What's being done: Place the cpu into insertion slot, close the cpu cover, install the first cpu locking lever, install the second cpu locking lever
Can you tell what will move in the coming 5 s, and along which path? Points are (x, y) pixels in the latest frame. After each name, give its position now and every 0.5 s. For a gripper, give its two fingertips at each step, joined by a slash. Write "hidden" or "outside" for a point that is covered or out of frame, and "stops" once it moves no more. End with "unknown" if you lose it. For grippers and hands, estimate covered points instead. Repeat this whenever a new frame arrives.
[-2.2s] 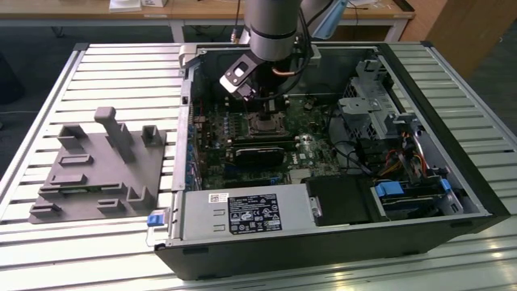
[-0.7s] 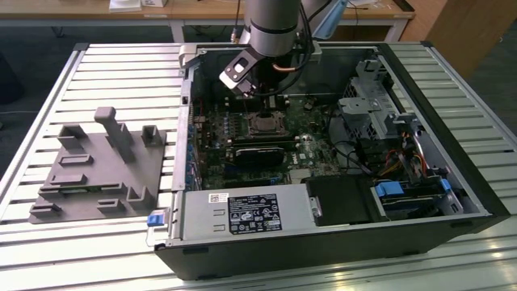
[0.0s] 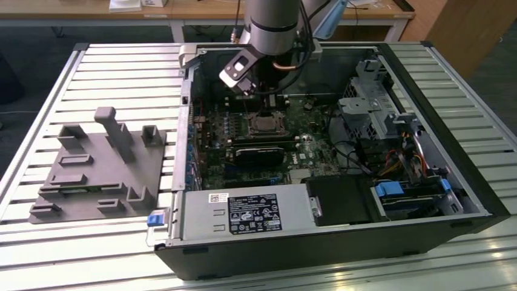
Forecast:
gripper: (265, 120)/(265, 120) (265, 119)/(265, 119) (265, 118)/(265, 118) (265, 117)/(265, 117) (266, 115)/(266, 115) (266, 113)/(266, 112) (266, 108)/(266, 108) stops

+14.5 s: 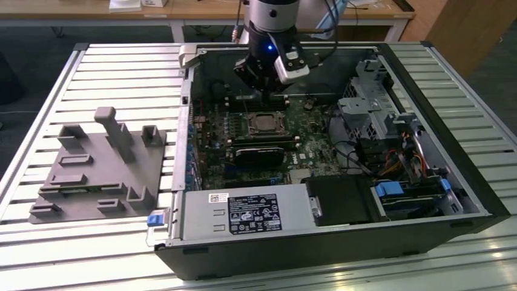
gripper: (265, 108)/(264, 108) (264, 108)/(264, 108) (264, 107)/(264, 107) (262, 105)/(262, 105) (256, 105)/(255, 105) (251, 106)/(251, 106) (246, 106)/(246, 106) (241, 106)/(241, 106) (238, 105)/(238, 105) stops

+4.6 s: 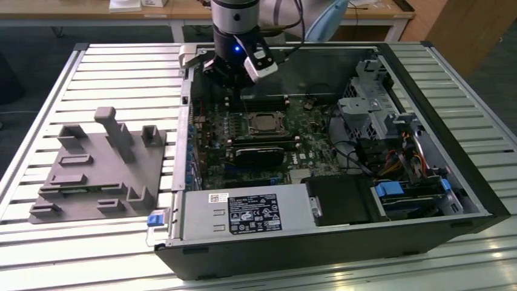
metal cpu locking lever: (246, 106) (249, 106) (252, 106) (255, 106) (258, 106) stops
gripper: (237, 103)/(237, 103) (237, 103)/(237, 103) (241, 102)/(241, 102) (249, 102)/(248, 102) (255, 100)/(255, 100) (255, 99)/(255, 99) (256, 101)/(256, 101) (258, 102)/(257, 102) (259, 102)/(258, 102) (261, 103)/(260, 103) (263, 103)/(263, 103)

